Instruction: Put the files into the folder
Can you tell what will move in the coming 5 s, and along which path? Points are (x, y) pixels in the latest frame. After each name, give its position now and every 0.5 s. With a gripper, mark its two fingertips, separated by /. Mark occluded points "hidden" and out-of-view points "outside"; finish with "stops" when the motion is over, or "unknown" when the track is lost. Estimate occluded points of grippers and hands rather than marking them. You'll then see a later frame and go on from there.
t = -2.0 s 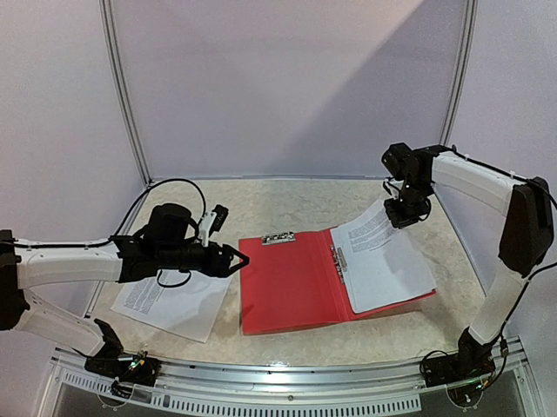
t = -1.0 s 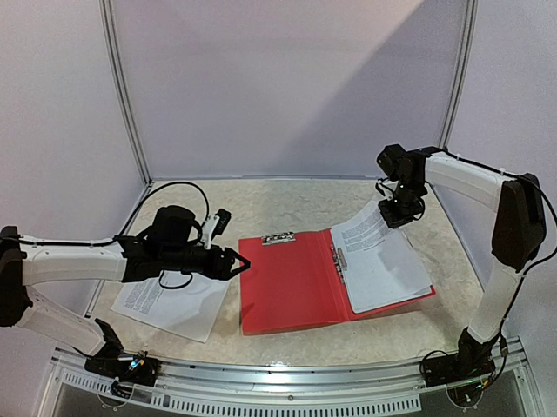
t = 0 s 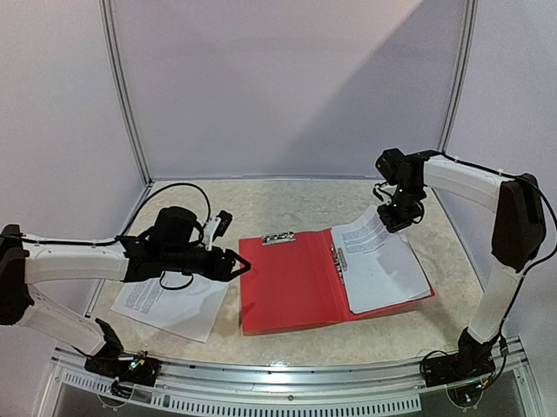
robot's left gripper: (237, 263)/(250, 267) (237, 264)/(250, 267) (235, 265)/(250, 269) (248, 237)/(267, 241) (290, 235)/(308, 238) (316, 233)/(332, 235) (324, 244)/(339, 247) (332, 249)/(345, 251) (337, 254)/(347, 255) (346, 251)/(356, 253) (325, 228)/(338, 226)
robot's right gripper: (393, 230)/(393, 230) (391, 230)/(392, 229) (385, 229)/(402, 222) (383, 226)/(413, 215) (356, 239)/(364, 240) (359, 251)/(359, 251) (361, 263)/(361, 263) (361, 263)/(361, 263) (360, 263)/(361, 263) (360, 263)/(360, 263) (358, 258)/(359, 258)

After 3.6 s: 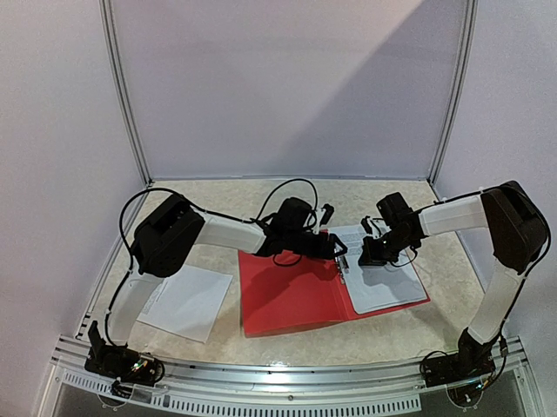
robot's left gripper: (333, 249)/(346, 251) (338, 257)/(347, 257) (344, 248)/(354, 249) (326, 228)/(339, 227) (320, 256)/(329, 255) (327, 257)/(334, 256) (332, 257)/(334, 256) (333, 257)/(333, 257) (327, 263)/(327, 263) stops
robot's right gripper: (361, 263)/(361, 263) (360, 263)/(361, 263) (360, 262)/(360, 262) (358, 257)/(358, 257) (357, 258)/(358, 258) (357, 258)/(357, 258) (356, 258)/(357, 258) (355, 256)/(356, 256) (341, 252)/(347, 254) (329, 261)/(334, 265) (325, 263)/(328, 266)

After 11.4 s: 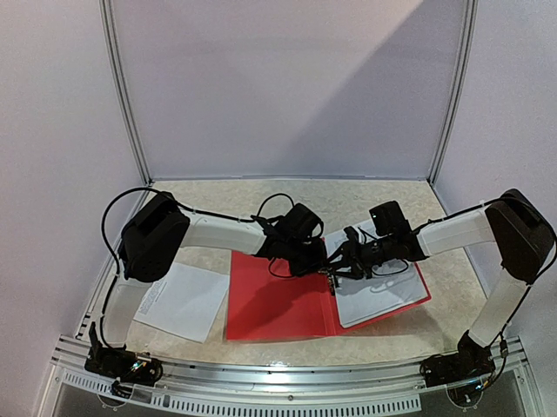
robot's right gripper: (325, 264)/(331, 271) (325, 262)/(329, 269) (324, 265)/(329, 271) (324, 266)/(329, 271) (324, 267)/(328, 271) (325, 274)/(328, 278) (325, 272)/(328, 277) (324, 271)/(329, 277) (324, 271)/(328, 277) (324, 274)/(325, 277) (328, 281)/(329, 282)

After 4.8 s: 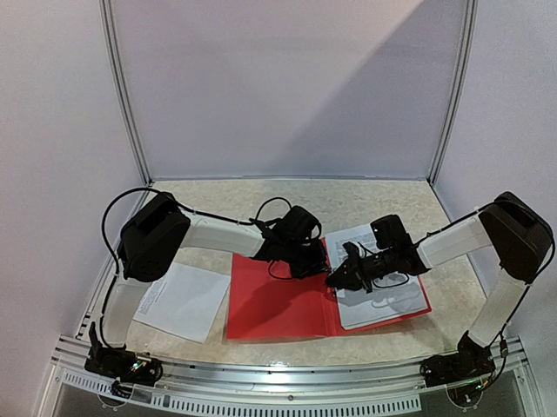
red folder: (322, 287) (323, 286) (324, 285) (324, 285) (325, 285) (321, 291) (315, 299) (312, 302) stops
white printed sheet: (374, 277) (375, 276) (375, 274) (376, 273) (377, 273) (373, 280) (367, 291) (365, 295) stops
robot's left gripper: (327, 269)/(328, 268) (327, 268)/(327, 268) (327, 268)/(327, 268) (328, 267)/(328, 267) (329, 269)/(329, 269) (325, 274)/(325, 274) (317, 283)/(317, 283) (320, 277)/(324, 275) (314, 265)/(318, 262) (312, 267)/(316, 265) (311, 268)/(315, 266)
robot's right gripper: (328, 281)/(328, 282) (326, 276)/(326, 276) (331, 284)/(331, 284) (342, 292)/(342, 292) (339, 288)/(342, 289) (336, 274)/(341, 279) (321, 278)/(328, 284) (323, 279)/(331, 284) (317, 280)/(324, 287) (313, 284)/(317, 288) (316, 291)/(318, 293)

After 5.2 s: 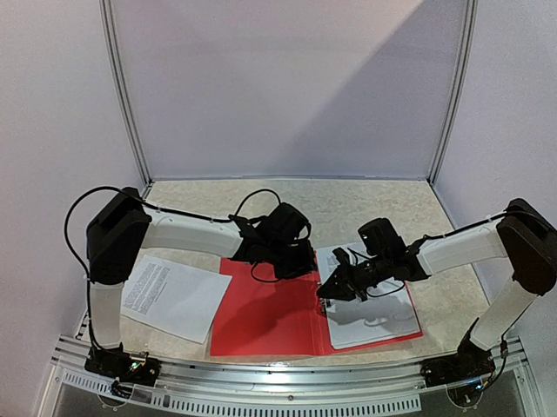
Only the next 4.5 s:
robot's left gripper: (312, 270)/(316, 268) (314, 283)/(317, 282) (312, 277)/(316, 276) (306, 259)/(309, 258) (312, 266)/(313, 265) (317, 269)/(317, 269) (316, 274)/(316, 274) (325, 276)/(325, 276) (314, 256)/(314, 256) (301, 266)/(301, 266)
robot's right gripper: (318, 293)/(320, 294) (323, 297)/(324, 298) (319, 282)/(323, 285) (338, 275)/(341, 277) (346, 286)/(348, 287) (345, 292)/(347, 293) (344, 292)/(345, 293) (344, 291)/(346, 292) (338, 268)/(344, 273) (351, 257)/(364, 263)

